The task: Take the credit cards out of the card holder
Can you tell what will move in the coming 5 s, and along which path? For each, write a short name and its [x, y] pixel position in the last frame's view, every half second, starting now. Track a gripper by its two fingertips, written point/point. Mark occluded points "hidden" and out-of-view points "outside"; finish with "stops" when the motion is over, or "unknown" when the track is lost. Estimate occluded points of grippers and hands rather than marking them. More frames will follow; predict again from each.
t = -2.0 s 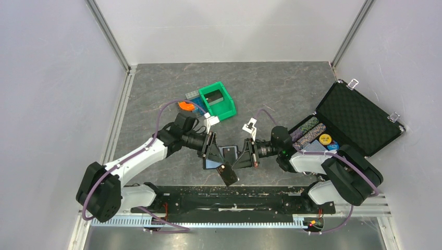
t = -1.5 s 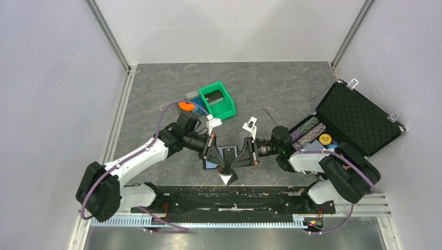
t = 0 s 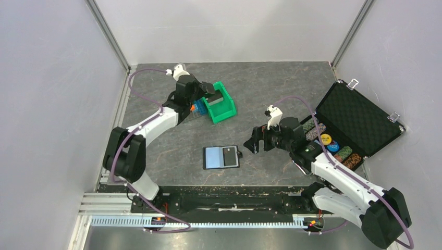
robot's left gripper: [205, 85]/[205, 85] [208, 91]/[208, 91] [207, 90]/[207, 90] [208, 88]/[208, 88] [209, 88]/[210, 88] [208, 88]/[210, 87] [205, 90]/[208, 88] [209, 95]/[213, 93] [205, 124]/[210, 123] [209, 153]/[213, 152] [211, 155]/[215, 154]
robot's right gripper: [244, 144]/[259, 137] [245, 139]/[261, 132] [248, 136]/[265, 129] [250, 135]/[267, 128] [250, 135]/[267, 128] [250, 135]/[267, 128] [250, 134]/[267, 127] [248, 135]/[265, 129] [247, 146]/[258, 143] [235, 157]/[241, 155] [231, 157]/[237, 155]

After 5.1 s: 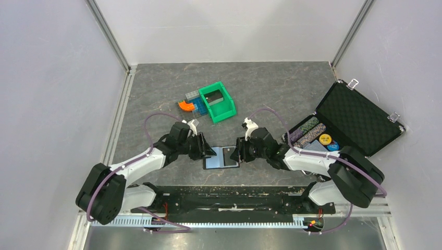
black credit card: [230, 156] [229, 156] [228, 157] [227, 157] [227, 157] [227, 157] [226, 155] [222, 155] [218, 155] [215, 156] [212, 156]
robot's left gripper: [211, 156]/[216, 154] [213, 157]/[217, 155] [215, 157]/[219, 156] [219, 156]/[222, 155] [222, 156]/[223, 156] [222, 156]/[222, 156] [221, 154]/[221, 154] [219, 155]/[219, 155] [215, 155]/[215, 155] [209, 151]/[209, 151] [204, 148]/[205, 148]

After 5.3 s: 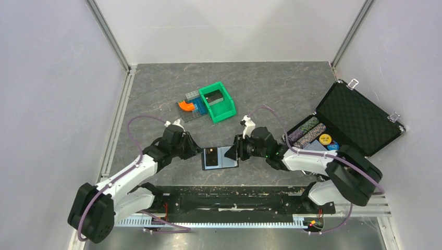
black credit card: [211, 157] [212, 157] [212, 157] [212, 157] [213, 156] [214, 155] [215, 156] [215, 157] [214, 165] [210, 174] [209, 177]
robot's left gripper: [200, 151]/[202, 150] [204, 155]/[205, 155] [205, 157]/[205, 157] [205, 157]/[205, 157] [205, 157]/[206, 157] [201, 157]/[206, 155] [204, 145]/[210, 144] [209, 149]/[216, 148] [214, 148]/[216, 148] [211, 150]/[214, 149] [197, 150]/[201, 149]
robot's right gripper: [225, 155]/[229, 154] [217, 155]/[221, 154] [215, 156]/[219, 156] [215, 156]/[216, 156] [215, 156]/[216, 155] [218, 153]/[218, 153] [219, 155]/[219, 155] [219, 156]/[219, 156] [220, 157]/[220, 157] [222, 154]/[224, 154] [225, 153]/[230, 152]

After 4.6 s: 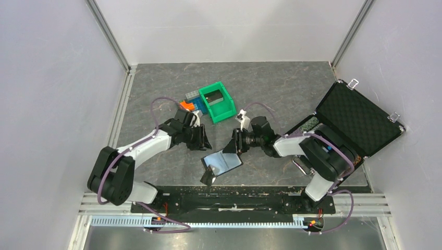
black credit card: [209, 177] [209, 177] [209, 177] [210, 176] [210, 175] [212, 171] [214, 167] [216, 168] [219, 171] [222, 174] [222, 174]
robot's left gripper: [207, 149]/[211, 148] [197, 157]/[199, 157] [197, 170]/[199, 170] [201, 174]/[201, 174] [205, 177]/[205, 177] [206, 175]/[206, 175] [203, 163]/[207, 161] [210, 149]/[216, 149] [214, 156]/[218, 158] [217, 162]/[220, 164] [218, 166]/[218, 166]
robot's right gripper: [223, 151]/[226, 150] [224, 162]/[229, 160] [218, 179]/[224, 179] [209, 175]/[216, 176] [212, 174]/[217, 175] [215, 173]/[215, 173] [218, 168]/[218, 168] [223, 168]/[223, 168] [228, 173]/[228, 173] stops

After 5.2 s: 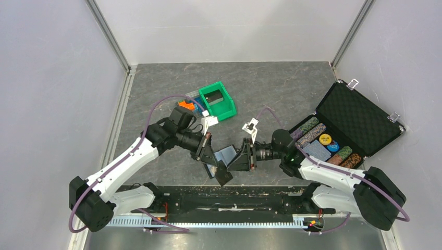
black credit card: [222, 174] [217, 130] [208, 99] [209, 94] [213, 92] stops
robot's left gripper: [218, 165]/[218, 165] [211, 124]/[211, 124] [203, 96]/[203, 96] [208, 89]/[208, 89] [210, 90]/[210, 90] [209, 89]/[209, 89] [208, 90]/[211, 88] [200, 89]/[208, 84] [204, 122]/[211, 119] [204, 156]/[209, 155] [202, 163]/[207, 162]
robot's right gripper: [227, 169]/[227, 166] [235, 155]/[242, 146] [240, 151]/[253, 143] [239, 150]/[252, 144] [237, 148]/[251, 143] [237, 147]/[250, 142] [237, 147]/[250, 142] [237, 146]/[251, 142] [239, 148]/[251, 144] [232, 161]/[244, 156] [227, 159]/[239, 155]

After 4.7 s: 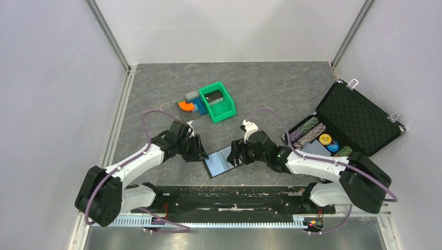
robot's right gripper: [228, 159]/[241, 154] [225, 161]/[237, 157] [220, 163]/[229, 160] [219, 161]/[227, 158] [212, 164]/[217, 161] [222, 159]/[233, 154] [227, 157]/[238, 153] [227, 159]/[236, 156] [225, 159]/[230, 157] [222, 161]/[225, 160] [220, 163]/[225, 161]

